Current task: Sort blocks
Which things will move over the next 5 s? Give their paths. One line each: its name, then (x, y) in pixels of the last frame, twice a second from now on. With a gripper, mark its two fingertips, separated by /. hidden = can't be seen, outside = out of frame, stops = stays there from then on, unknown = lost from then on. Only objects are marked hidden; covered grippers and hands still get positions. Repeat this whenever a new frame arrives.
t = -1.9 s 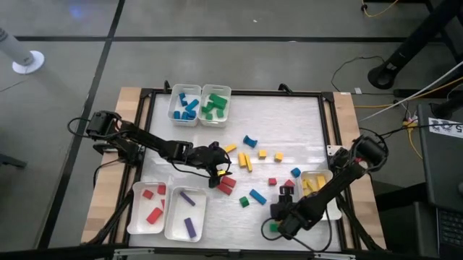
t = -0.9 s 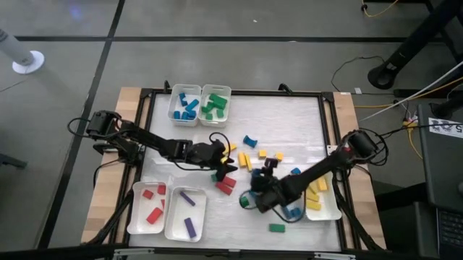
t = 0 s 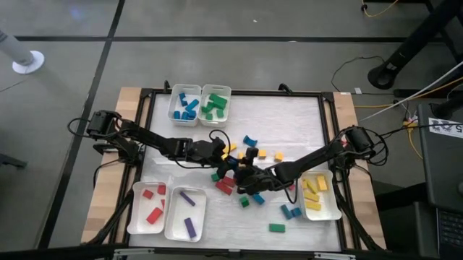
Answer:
small blue block: (234, 165) (233, 165) (232, 163) (232, 158) (222, 135) (201, 112) (187, 115) hidden hidden hidden hidden
robot's left gripper: (235, 160)/(238, 165) (236, 161)/(237, 164) (235, 161)/(237, 165) (235, 158)/(237, 162) (229, 134)/(231, 138) (197, 102)/(201, 105) (186, 99)/(192, 103) (199, 117)/(204, 122) (205, 131)/(208, 137) (206, 137)/(208, 144) (206, 137)/(208, 144)
robot's right gripper: (232, 166)/(233, 159) (231, 166)/(233, 158) (230, 170)/(232, 162) (234, 163)/(236, 154) (248, 163)/(249, 154) (259, 183)/(257, 174) (255, 177)/(254, 168) (250, 149)/(253, 142) (251, 145)/(254, 138) stops

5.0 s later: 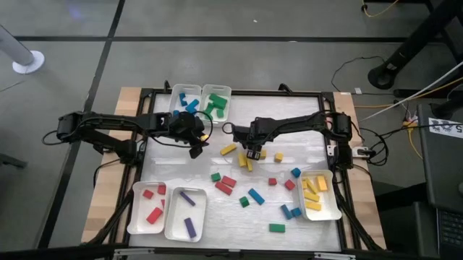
blue arch block: hidden hidden hidden hidden hidden hidden (222, 135) (221, 138) (219, 140) stops
robot's left gripper: (206, 137)/(208, 144) (206, 136)/(208, 143) (206, 137)/(209, 144) (204, 140)/(206, 147) (212, 136)/(215, 141) (216, 133)/(219, 138) (217, 134)/(220, 139) (219, 133)/(220, 139) (220, 140)/(219, 149) stops
robot's right gripper: (254, 143)/(256, 136) (258, 142)/(258, 134) (256, 143)/(257, 136) (256, 144)/(257, 138) (243, 142)/(243, 137) (228, 139)/(228, 133) (232, 135)/(232, 129) (232, 139)/(233, 132) (231, 146)/(231, 139) (228, 148)/(228, 142) (229, 149)/(229, 143)

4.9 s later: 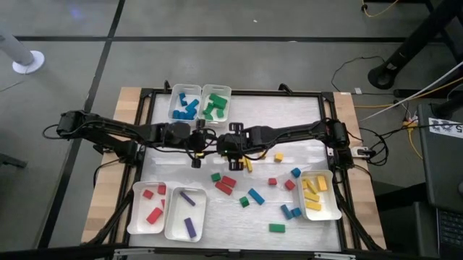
blue arch block: (217, 142) (214, 142) (213, 142) (213, 142) (214, 133) (207, 117) (192, 110) (186, 109) (184, 108) stops
robot's left gripper: (220, 142)/(219, 151) (220, 142)/(219, 151) (218, 143)/(218, 149) (217, 143)/(217, 148) (212, 130)/(213, 135) (207, 116)/(208, 120) (191, 97)/(195, 100) (180, 92)/(186, 96) (177, 94)/(186, 99) (188, 105)/(195, 111) (211, 124)/(215, 132)
robot's right gripper: (228, 149)/(229, 143) (225, 148)/(226, 142) (224, 149)/(225, 142) (224, 153)/(224, 144) (234, 150)/(234, 141) (257, 144)/(257, 137) (266, 138)/(267, 132) (266, 138)/(266, 131) (268, 137)/(268, 130) (292, 137)/(295, 130) (280, 158)/(282, 152)

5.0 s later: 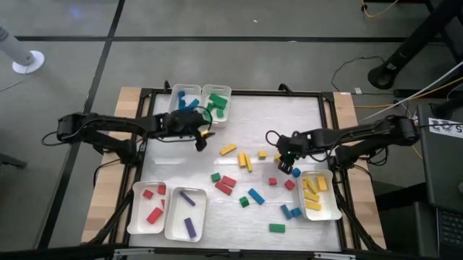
robot's left gripper: (211, 124)/(215, 132) (215, 141)/(216, 151) (215, 145)/(216, 155) stops
robot's right gripper: (280, 158)/(282, 152) (279, 159)/(281, 154) (277, 160)/(278, 155) (275, 156)/(276, 150) (270, 156)/(270, 150) (268, 158)/(268, 151) (270, 157)/(270, 150) (271, 156)/(270, 149) (271, 160)/(271, 149) (272, 160)/(271, 151) (269, 158)/(269, 153)

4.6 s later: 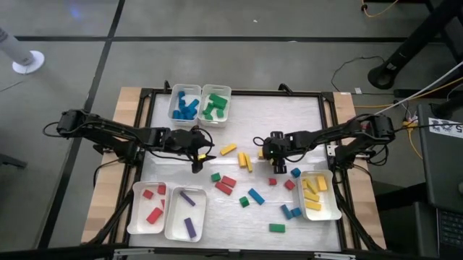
green cube: (216, 177) (216, 177) (216, 177) (216, 177) (216, 177) (216, 177) hidden hidden hidden hidden (219, 143)
white plastic tray: (185, 214) (185, 214) (185, 214) (185, 214) (185, 214) (185, 214) (187, 215) (191, 217) stops
purple rectangular block: (190, 227) (190, 227) (190, 227) (190, 227) (190, 227) (190, 227) (192, 228) (198, 230) (201, 229) stops
robot's left gripper: (215, 146)/(216, 156) (215, 146)/(216, 156) (215, 151)/(216, 161) (222, 163)/(221, 174) (219, 164)/(218, 175) (219, 168)/(219, 178) (217, 171)/(218, 181) (215, 170)/(216, 180) (215, 173)/(216, 178) (217, 170)/(217, 175) (219, 141)/(220, 146)
robot's right gripper: (271, 160)/(270, 151) (269, 160)/(269, 155) (281, 163)/(282, 158) (311, 185)/(313, 178) (316, 196)/(320, 186) (311, 198)/(316, 187) (306, 204)/(311, 193) (306, 206)/(310, 195) (297, 205)/(302, 193) (289, 208)/(293, 197) (274, 227)/(275, 214)

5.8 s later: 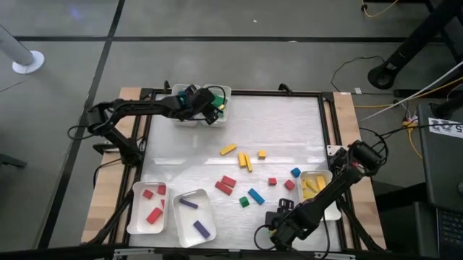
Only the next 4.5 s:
long blue block: (258, 196) (258, 196) (250, 191) (246, 187) stops
yellow cylinder block: (242, 160) (242, 160) (242, 160) (242, 160) hidden (229, 161) (224, 163) (217, 164) (208, 165) (199, 167)
white plastic tray: (194, 218) (194, 218) (194, 218) (194, 218) (194, 218) (194, 218) (194, 218) (193, 218) (190, 215) (185, 209)
purple rectangular block: (202, 229) (202, 229) (201, 229) (201, 229) (201, 229) (201, 229) (201, 229) (201, 229) (197, 227) (191, 223)
robot's left gripper: (207, 98)/(212, 104) (216, 110)/(220, 117) (207, 151)/(207, 160) (195, 169)/(195, 179) (192, 177)/(191, 187) (192, 184)/(191, 193) (194, 196)/(192, 206) (186, 208)/(185, 218) (173, 199)/(174, 209) (172, 193)/(174, 203)
robot's right gripper: (277, 234)/(278, 221) (277, 231)/(278, 220) (271, 220)/(271, 214) (245, 191)/(244, 185) (224, 144)/(223, 138) (213, 109)/(214, 103) (213, 114)/(214, 107) (214, 110)/(218, 99) (223, 119)/(225, 108) (236, 147)/(236, 136)

